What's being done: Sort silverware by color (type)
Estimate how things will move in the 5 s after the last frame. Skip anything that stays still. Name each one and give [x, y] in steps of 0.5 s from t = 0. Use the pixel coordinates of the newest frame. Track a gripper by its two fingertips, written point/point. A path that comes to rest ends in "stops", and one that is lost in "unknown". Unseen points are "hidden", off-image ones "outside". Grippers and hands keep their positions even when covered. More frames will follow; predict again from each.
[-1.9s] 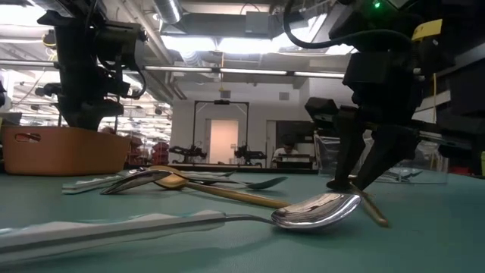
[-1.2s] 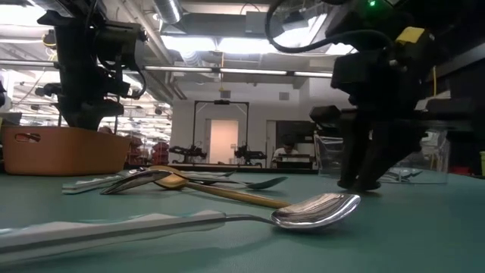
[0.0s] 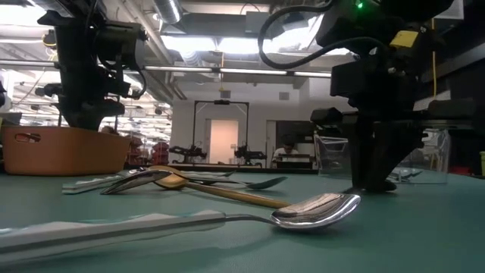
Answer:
gold spoon: [358, 190] [331, 174] [305, 159] [272, 125] [233, 84] [206, 56] [206, 56] [206, 57] [207, 59] [208, 62] [207, 67]
robot's left gripper: [84, 140]/[91, 144] [101, 128]/[108, 130] [135, 115]/[143, 113] [173, 98]/[181, 91] [196, 64]/[202, 51] [207, 53]/[212, 37] [218, 65]/[224, 49] [219, 71]/[225, 58] [221, 66]/[222, 65] stops
robot's right gripper: [371, 199]/[364, 197] [368, 198]/[364, 197] [327, 163]/[327, 163] [297, 128]/[296, 128] [255, 84]/[255, 83] [239, 66]/[239, 65] [239, 66]/[239, 66] [239, 66]/[239, 66] [239, 66]/[239, 66] [239, 66]/[239, 66] [242, 70]/[236, 62]

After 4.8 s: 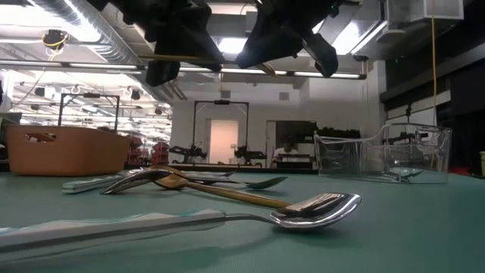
gold spoon: [208, 62] [206, 74] [157, 91] [106, 88] [84, 109] [62, 130] [66, 130] [66, 123] [74, 123] [74, 130] [72, 136]
orange plastic basket: [68, 151] [68, 151] [68, 151] [68, 151] [69, 151] [70, 151] [82, 152] stops
robot's left gripper: [222, 67]/[223, 65] [221, 81]/[222, 79] [166, 97]/[167, 96] [110, 92]/[111, 92] [74, 104]/[75, 104] [56, 133]/[57, 134] [66, 140]/[67, 140] [77, 130]/[79, 130] [86, 127]/[87, 127] [80, 137]/[82, 137] [78, 139]/[79, 140]
robot's right gripper: [240, 67]/[239, 65] [244, 72]/[236, 62] [255, 84]/[247, 74] [259, 87]/[251, 79] stops

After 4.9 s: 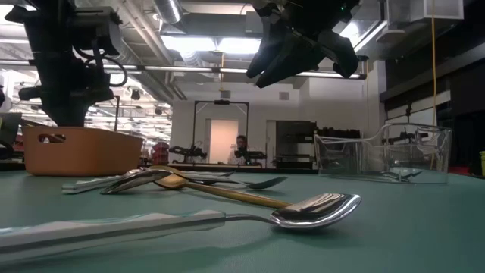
robot's left gripper: [77, 140]/[79, 140] [77, 139]/[79, 140] [75, 139]/[82, 140] [78, 136]/[85, 137] [110, 106]/[117, 104] [125, 94]/[133, 87] [115, 130]/[125, 124] [97, 166]/[108, 162] [110, 164]/[120, 161] [108, 163]/[119, 159] [105, 186]/[116, 183]

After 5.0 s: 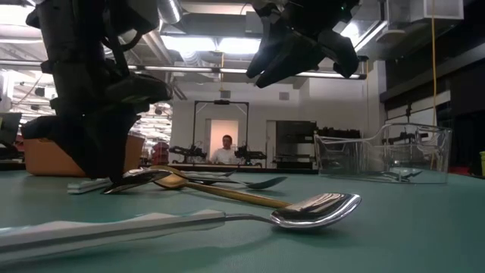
utensil with white and teal handle: [113, 181] [113, 181] [102, 181] [92, 180] [91, 158] [88, 100] [68, 46] hidden hidden hidden hidden
robot's left gripper: [105, 186]/[116, 183] [104, 186]/[116, 184] [92, 188]/[98, 187] [89, 187]/[91, 186] [100, 166]/[101, 165] [108, 108]/[109, 108] [73, 47]/[73, 47] outside outside outside outside

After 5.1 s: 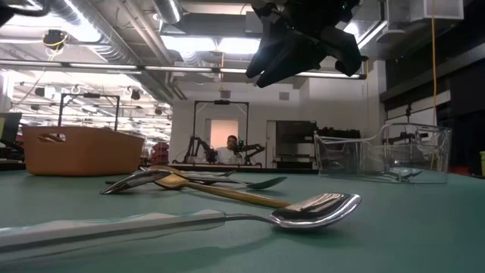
yellow-green bin: [2, 129] [3, 135] [5, 140] stops
robot's left gripper: outside outside outside outside outside outside outside outside [32, 100]/[28, 88] [105, 115]/[104, 107] [150, 125]/[151, 121]

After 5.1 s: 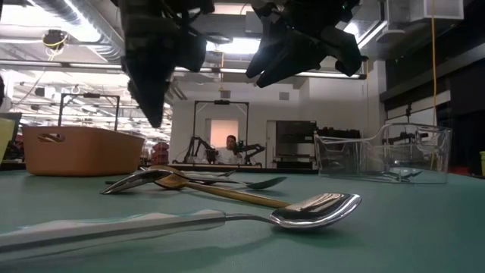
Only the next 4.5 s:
robot's left gripper: [158, 127]/[158, 123] [175, 132]/[177, 132] [187, 133]/[189, 133] [184, 135]/[186, 135] [189, 133]/[192, 134] [189, 147]/[191, 147] [184, 164]/[186, 165] [185, 165]/[187, 166] [183, 173]/[185, 174] [183, 172]/[185, 174]

